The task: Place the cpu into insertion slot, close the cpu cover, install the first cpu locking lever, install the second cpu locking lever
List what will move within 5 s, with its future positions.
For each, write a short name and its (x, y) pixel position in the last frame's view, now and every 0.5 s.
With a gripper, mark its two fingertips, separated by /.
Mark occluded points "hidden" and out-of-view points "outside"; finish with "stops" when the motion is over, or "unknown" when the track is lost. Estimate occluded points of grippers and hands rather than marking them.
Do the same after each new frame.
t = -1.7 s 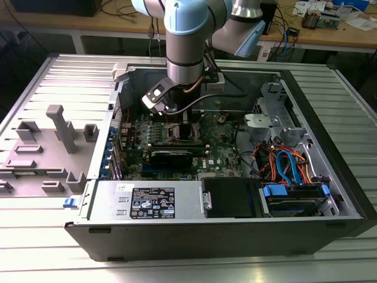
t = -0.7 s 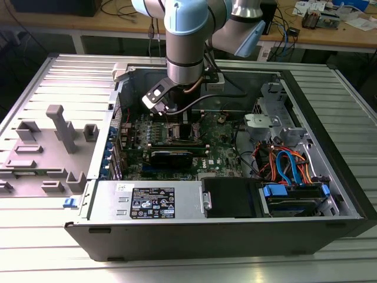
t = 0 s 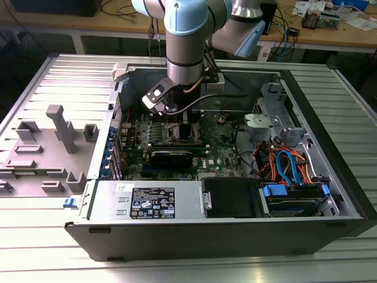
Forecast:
gripper: (183, 139)/(182, 127) (183, 139)/(182, 127) (183, 139)/(182, 127) (183, 140)/(182, 126) (183, 139)/(182, 126) (183, 137)/(182, 124) (184, 134)/(183, 120) (184, 129)/(183, 121) (184, 126)/(183, 124) stops

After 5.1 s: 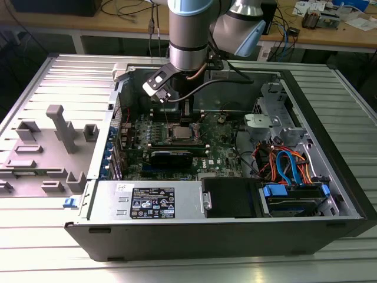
gripper: (184, 125)/(184, 125) (184, 125)/(184, 125) (184, 124)/(184, 124) (184, 118)/(184, 118) (184, 116)/(184, 115) (186, 116)/(186, 116) (186, 114)/(186, 114) (187, 113)/(187, 113) (193, 114)/(193, 113) (198, 114)/(198, 114) (200, 114)/(200, 114)

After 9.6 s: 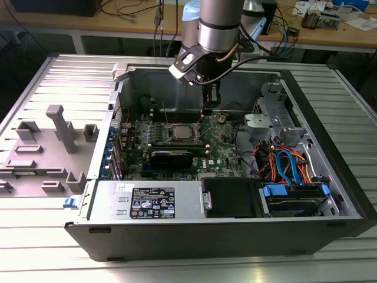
gripper: (205, 114)/(205, 114) (207, 114)/(207, 114) (208, 114)/(208, 114) (209, 114)/(209, 114) (210, 114)/(210, 114) (210, 114)/(210, 114) (210, 114)/(210, 114) (211, 114)/(211, 114) (215, 116)/(215, 115) (220, 118)/(220, 118) (219, 120)/(219, 120)

